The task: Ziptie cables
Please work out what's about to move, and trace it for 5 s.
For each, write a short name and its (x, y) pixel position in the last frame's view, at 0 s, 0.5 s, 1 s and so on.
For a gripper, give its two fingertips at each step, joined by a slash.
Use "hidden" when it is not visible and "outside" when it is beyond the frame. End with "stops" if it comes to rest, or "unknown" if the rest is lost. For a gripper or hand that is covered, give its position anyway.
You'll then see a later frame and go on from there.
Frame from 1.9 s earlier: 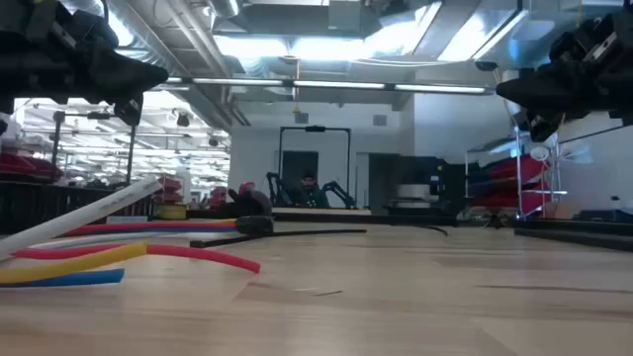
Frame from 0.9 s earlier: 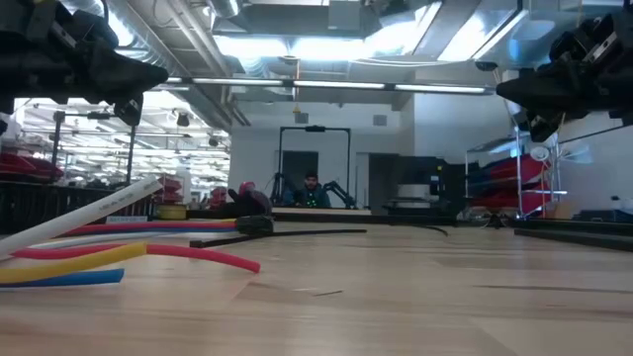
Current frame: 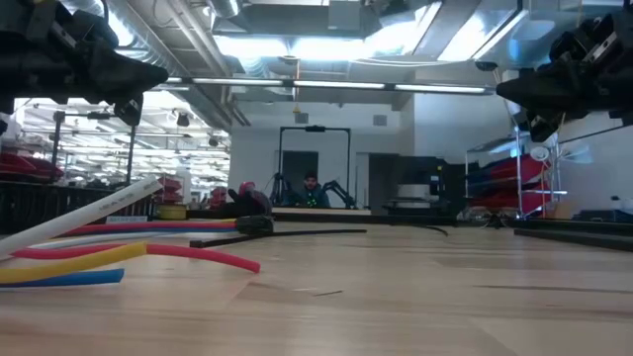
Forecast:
black zip tie: (275, 235) (275, 235) (275, 235) (275, 235) (275, 235) (275, 235) (275, 235) (275, 235) (275, 235) (272, 235) (324, 161)
robot's left gripper: (169, 82)/(169, 81) (169, 82)/(169, 81) (169, 82)/(169, 81) (170, 78)/(169, 77) (179, 46)/(179, 45) (244, 47)/(244, 47) (301, 112)/(301, 112) (260, 217)/(278, 208) (216, 229)/(236, 223) (227, 259)/(236, 258) (272, 153)/(272, 153)
robot's right gripper: (496, 93)/(495, 94) (496, 93)/(495, 94) (496, 93)/(495, 94) (496, 93)/(495, 94) (486, 95)/(486, 96) (486, 97)/(486, 97) (493, 93)/(493, 94) (496, 96)/(495, 97) (495, 130)/(489, 142) (495, 135)/(489, 145) (493, 82)/(485, 93)

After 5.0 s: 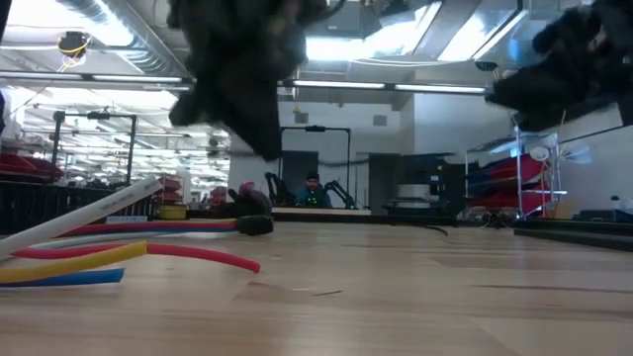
robot's left gripper: (272, 153)/(272, 153) (335, 14)/(335, 13) outside outside outside outside outside outside outside outside outside
robot's right gripper: (493, 82)/(485, 93) (496, 31)/(487, 43) outside outside outside outside outside outside outside outside outside

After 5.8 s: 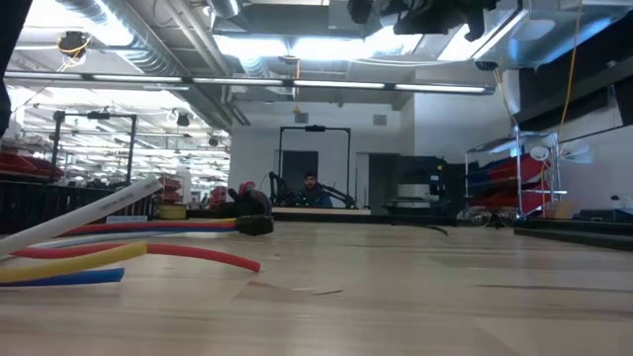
black zip tie: (400, 6) (397, 10) (397, 10) (398, 10) (398, 10) hidden hidden hidden hidden (417, 15) (415, 20)
robot's right gripper: (393, 34)/(393, 34) (390, 43)/(390, 43) (391, 41)/(391, 41) (391, 39)/(391, 39) (391, 37)/(391, 37) (390, 16)/(390, 16) (388, 10)/(388, 10) outside (390, 17)/(390, 17) (411, 56)/(411, 56) (403, 33)/(403, 33)

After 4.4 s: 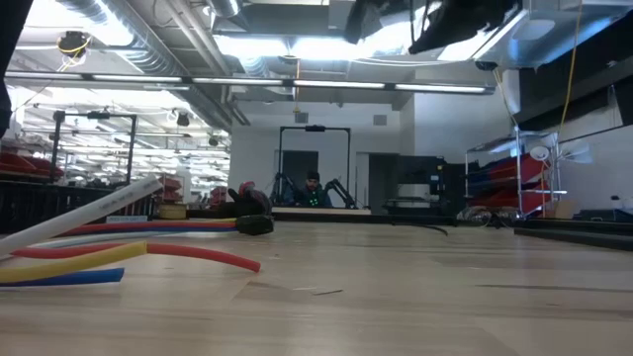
black zip tie: (417, 14) (416, 19) (412, 22) (412, 24) (412, 26) (412, 26) (408, 27) (404, 30) (403, 30) (401, 32) (394, 32)
robot's left gripper: outside outside outside outside outside (425, 3)/(425, 3) (426, 1)/(426, 1) (426, 1)/(426, 1) (426, 2)/(426, 2) (427, 2)/(427, 2) (405, 46)/(405, 46)
robot's right gripper: (410, 54)/(410, 54) (403, 34)/(403, 34) (399, 47)/(399, 47) (400, 25)/(400, 25) (398, 25)/(398, 25) (400, 23)/(400, 22) (402, 37)/(399, 32) outside outside outside outside

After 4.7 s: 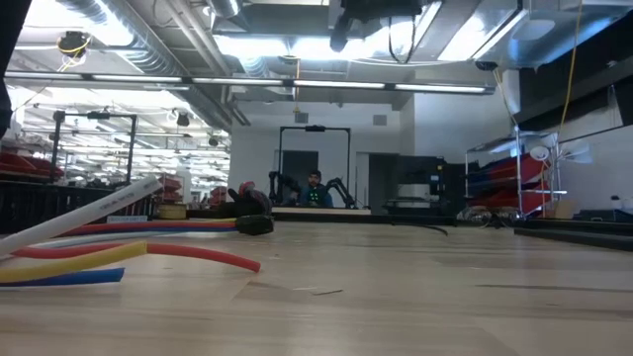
black zip tie: (401, 34) (391, 31) (378, 34) (372, 34) (403, 20) (418, 21) (416, 18) (409, 35) (400, 58) (390, 74) (380, 83)
multicoloured cable bundle: (119, 240) (119, 240) (119, 240) (119, 240) (119, 240) (119, 240) (119, 240) (119, 240) (135, 233) (162, 220) (176, 216)
robot's left gripper: (422, 14)/(422, 14) (396, 62)/(396, 62) (397, 65)/(397, 65) (384, 70)/(384, 70) (416, 23)/(416, 23) (420, 16)/(420, 16) (346, 44)/(350, 31) (226, 189)/(223, 187) (211, 238)/(211, 238) (287, 176)/(287, 175) (312, 153)/(312, 153)
robot's right gripper: outside outside outside (443, 48)/(438, 61) (388, 29)/(386, 52) (389, 17)/(389, 19) (402, 24)/(402, 24) (400, 76)/(400, 76) (398, 82)/(398, 82) (390, 117)/(390, 117) (371, 124)/(371, 124)

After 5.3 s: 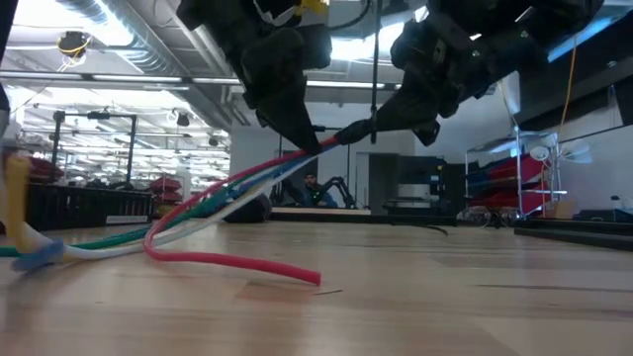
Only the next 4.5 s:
black zip tie: (375, 84) (375, 84) (373, 91) (366, 108) (362, 137) (360, 173) (362, 198) (365, 206) (375, 220) (375, 225)
multicoloured cable bundle: (178, 218) (186, 222) (198, 223) (215, 225) (229, 230) (235, 231) (235, 231) (236, 232) (242, 241) (245, 245)
robot's left gripper: (317, 154)/(317, 154) (335, 158)/(335, 158) (354, 143)/(354, 143) (366, 164)/(366, 164) (364, 178)/(364, 178) (362, 187)/(362, 187) (362, 187)/(362, 187) (360, 188)/(363, 188) (329, 168)/(335, 166) (331, 209)/(339, 201)
robot's right gripper: (367, 127)/(367, 127) (366, 126)/(366, 126) (367, 130)/(367, 130) (361, 159)/(361, 159) (359, 172)/(361, 174) (379, 160)/(381, 169) (391, 171)/(391, 179) (395, 203)/(395, 203) (448, 232)/(442, 232) (440, 198)/(438, 201)

